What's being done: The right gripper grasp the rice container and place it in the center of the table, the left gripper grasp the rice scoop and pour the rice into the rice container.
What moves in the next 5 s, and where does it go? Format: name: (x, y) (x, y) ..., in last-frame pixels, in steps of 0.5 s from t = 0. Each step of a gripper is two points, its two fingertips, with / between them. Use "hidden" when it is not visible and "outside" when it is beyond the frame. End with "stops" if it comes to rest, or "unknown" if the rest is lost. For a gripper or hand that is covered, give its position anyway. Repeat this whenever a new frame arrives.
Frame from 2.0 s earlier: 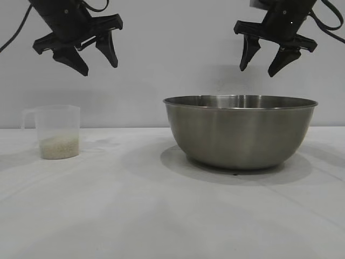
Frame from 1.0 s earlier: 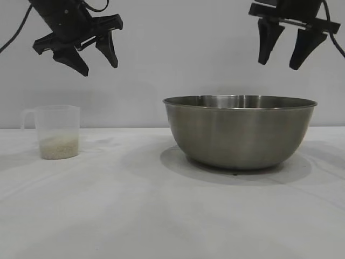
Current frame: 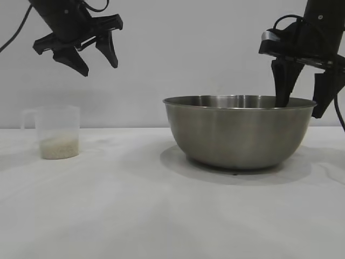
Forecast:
large stainless steel bowl: (240, 132) (224, 129) (192, 123) (174, 135) (172, 138) stops
right gripper: (281, 112)/(316, 117) (279, 121)/(294, 123) (253, 116)/(262, 116) (237, 124)/(244, 125) (215, 117)/(255, 128) (262, 83)/(301, 86) (296, 73)/(338, 75) outside outside outside outside

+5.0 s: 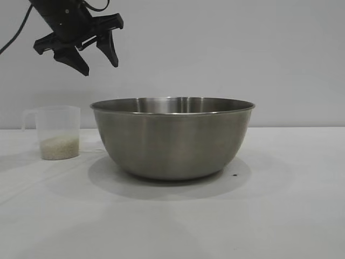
left gripper: (87, 75)/(116, 66) (82, 58)/(111, 51) (24, 16)/(54, 15) (3, 6)/(38, 6) (0, 35)/(8, 35) (0, 81)/(3, 80) outside outside outside outside (16, 112)/(26, 117)

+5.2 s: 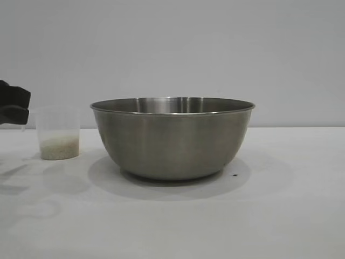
clear plastic measuring cup: (56, 132) (56, 132) (56, 132) (56, 132) (57, 132) (59, 132) (60, 132) (61, 131) (74, 101) (102, 65) (126, 56)
left gripper: (16, 112)/(26, 117) (20, 112)/(27, 116) (19, 114)/(24, 118) (23, 122)/(29, 126) (28, 128)/(33, 133) (33, 126)/(37, 131) (40, 123)/(42, 126) (47, 115)/(49, 118) (62, 80)/(64, 83) (96, 35)/(97, 40) (133, 20)/(132, 27)

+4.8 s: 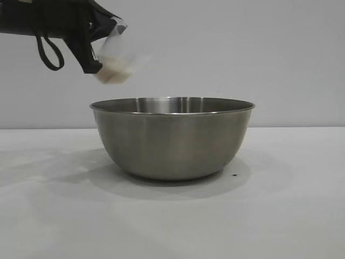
clear plastic measuring cup: (120, 56) (134, 56) (137, 57) (140, 56) (146, 54) (148, 54) (149, 53) (131, 44) (100, 43) (63, 60) (36, 96)
left gripper: (122, 19)/(120, 25) (149, 21)/(150, 28) (161, 23)/(160, 31) (167, 23)/(165, 31) (178, 23)/(175, 30) (181, 24)/(178, 32) (177, 21)/(175, 29) (147, 14)/(146, 21) (97, 18)/(95, 23) (50, 37)/(51, 41) (23, 76)/(25, 79)

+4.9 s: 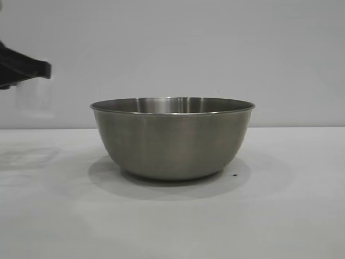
clear plastic measuring cup: (34, 89) (42, 119) (48, 133) (52, 136) stops
left gripper: (21, 69)/(23, 72) (30, 100)/(33, 104) (32, 121)/(34, 125) (20, 127)/(25, 132) (6, 96)/(15, 101) outside outside outside outside outside outside

